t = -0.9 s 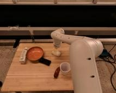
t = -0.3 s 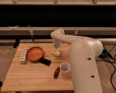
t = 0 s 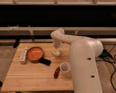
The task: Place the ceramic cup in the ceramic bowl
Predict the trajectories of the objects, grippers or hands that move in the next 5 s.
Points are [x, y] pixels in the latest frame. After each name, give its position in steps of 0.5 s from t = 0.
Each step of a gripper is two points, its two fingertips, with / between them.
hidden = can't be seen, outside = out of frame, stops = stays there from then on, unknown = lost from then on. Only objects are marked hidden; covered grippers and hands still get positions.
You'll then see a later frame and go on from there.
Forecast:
translucent white cup: [65, 69] [65, 69] [65, 69] [65, 69] [65, 69] [65, 69] [65, 69] [65, 69] [65, 69] [65, 69] [65, 66]
robot's right gripper: [54, 55]/[59, 47] [54, 55]/[59, 47] [54, 55]/[59, 47] [54, 55]/[59, 47] [56, 56]/[60, 47] [60, 59]/[64, 49] [63, 61]/[67, 51] [64, 65]/[68, 55] [63, 67]/[67, 56] [64, 66]/[66, 59] [65, 63]/[66, 62]

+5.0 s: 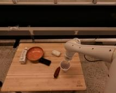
translucent white cup: [65, 66] [62, 60] [57, 56] [50, 52] [44, 50] [41, 50] [37, 51] [35, 51] [35, 51] [35, 51] [35, 50]
robot's right gripper: [65, 63]/[66, 62] [64, 57]/[64, 56] [57, 53]/[57, 52] [50, 49]/[50, 48] [44, 47]/[44, 46] [37, 47]/[37, 46] [35, 51]/[34, 46] [35, 53]/[33, 45] [35, 54]/[34, 46] [36, 52]/[34, 44] [37, 47]/[36, 37]

